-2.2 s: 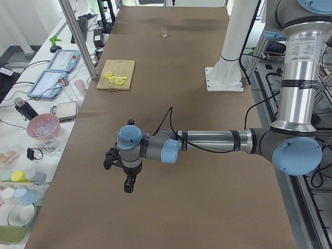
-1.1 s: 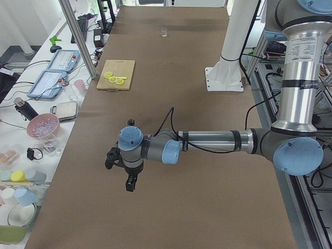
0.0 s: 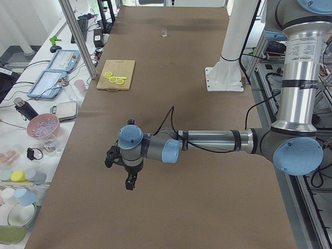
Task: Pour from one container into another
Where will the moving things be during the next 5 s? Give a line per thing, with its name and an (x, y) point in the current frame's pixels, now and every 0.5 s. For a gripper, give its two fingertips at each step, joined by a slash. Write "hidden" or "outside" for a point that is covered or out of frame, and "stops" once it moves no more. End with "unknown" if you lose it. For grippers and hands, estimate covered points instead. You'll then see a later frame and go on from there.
robot's left gripper: (133, 186)/(139, 169) (131, 183)/(136, 165) (131, 173)/(136, 155) (130, 169)/(136, 152) (128, 167)/(134, 149) (123, 159)/(128, 142) (120, 147)/(124, 130) (123, 132)/(125, 117) (127, 120)/(127, 107) (132, 117)/(130, 105) (136, 120)/(132, 109)
robot's right gripper: (173, 5)/(173, 1) (173, 5)/(173, 1) (173, 5)/(173, 1) (173, 5)/(173, 1) (172, 5)/(172, 1) (170, 5)/(169, 1) (168, 6)/(166, 2) (170, 9)/(167, 5) (172, 12)/(168, 8) (173, 12)/(169, 9) (171, 16)/(167, 13)

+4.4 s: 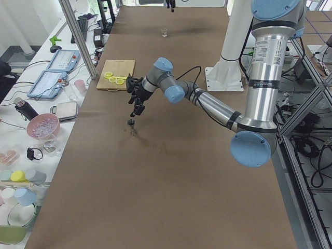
robot's left gripper: (132, 116)/(130, 105) (135, 119)/(132, 108) (136, 123)/(132, 112) (136, 127)/(132, 116) (134, 129)/(130, 119) (133, 132)/(129, 121) (134, 131)/(131, 122) (135, 131)/(131, 122) (135, 133)/(131, 124) (135, 134)/(131, 125) (134, 135)/(130, 126)
robot's right gripper: (173, 12)/(168, 9) (172, 15)/(167, 12) (171, 19)/(166, 16) (171, 23)/(166, 20) (172, 24)/(166, 21) (171, 25)/(165, 22) (171, 28)/(166, 24) (170, 30)/(165, 26) stops

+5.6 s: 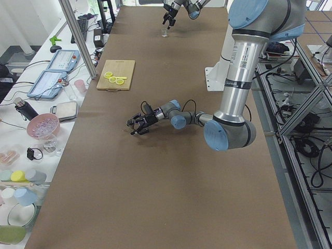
steel jigger: (132, 128) (132, 128) (132, 126) (132, 124) (136, 119) (143, 111) (148, 104) (150, 96) (152, 88) (151, 77) (147, 71)
small clear glass beaker: (164, 32) (164, 32) (164, 32) (164, 32) (164, 32) (165, 32) (165, 32) (165, 32) (165, 32) (157, 30) (155, 31)
robot's left gripper: (131, 134)/(128, 125) (130, 133)/(127, 127) (129, 131)/(128, 128) (129, 129)/(128, 126) (131, 124)/(130, 121) (137, 117)/(136, 114) (144, 108)/(144, 105) (145, 102)/(145, 100) (148, 92)/(149, 90) (147, 80)/(149, 79) (144, 71)/(146, 71)
robot's right gripper: (168, 29)/(163, 24) (168, 31)/(163, 27) (169, 32)/(164, 28) (167, 33)/(162, 29) (166, 35)/(161, 30) (167, 35)/(162, 31) (166, 36)/(161, 32) (165, 36)/(162, 33) (165, 36)/(162, 34) (158, 34)/(155, 33) (156, 34)/(152, 32)

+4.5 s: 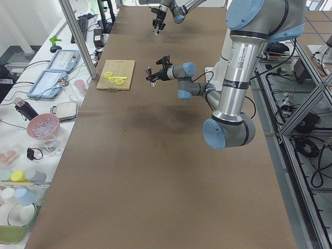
steel jigger: (150, 76) (147, 71) (144, 66) hidden hidden hidden hidden hidden hidden hidden hidden
small clear glass beaker: (157, 30) (155, 31) (154, 33) (153, 34) (152, 35) (153, 37) (155, 40) (157, 40) stops
robot's left gripper: (147, 79)/(149, 78) (143, 71)/(146, 70) (142, 68)/(144, 67) (145, 65)/(147, 65) (147, 62)/(150, 62) (150, 60)/(153, 60) (152, 60)/(154, 60) (153, 59)/(155, 59) stops
robot's right gripper: (158, 34)/(154, 32) (156, 34)/(152, 32) (155, 38)/(151, 36) (153, 39)/(148, 37) (154, 39)/(149, 38) (156, 42)/(151, 41) (159, 46)/(154, 45) (160, 46)/(155, 45) stops

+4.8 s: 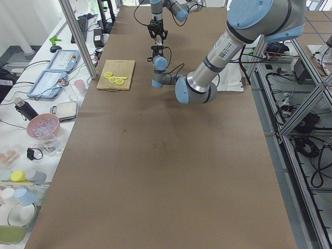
small clear glass beaker: (159, 40) (158, 41) (157, 41) (156, 42) (156, 42) (156, 42) (156, 40) (154, 37) (152, 34) (152, 32) (153, 30)
robot's right gripper: (162, 44)/(157, 44) (162, 44)/(156, 44) (161, 45)/(155, 45) (161, 46)/(155, 45) (160, 46)/(155, 46) (161, 46)/(155, 46) (161, 44)/(155, 44) (159, 45)/(154, 44) (157, 40)/(151, 39) (153, 36)/(148, 35) (154, 35)/(150, 33)

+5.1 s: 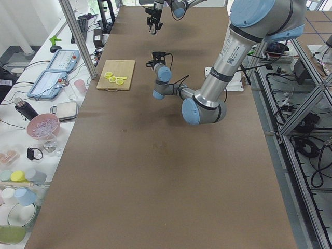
steel jigger: hidden hidden (158, 73) (154, 78) (149, 84) (144, 90) (142, 99) (140, 108) (137, 115) (134, 120) (131, 126)
small clear glass beaker: (153, 30) (154, 29) (155, 29) (155, 30) (154, 32) (154, 34) (154, 35) stops
robot's left gripper: (153, 62)/(155, 62) (154, 67)/(157, 67) (155, 72)/(158, 72) (149, 78)/(151, 77) (143, 84)/(145, 83) (140, 92)/(141, 91) (138, 101)/(138, 99) (135, 111)/(135, 109) (134, 118)/(134, 115) (132, 124)/(132, 122) (128, 130)/(127, 128)

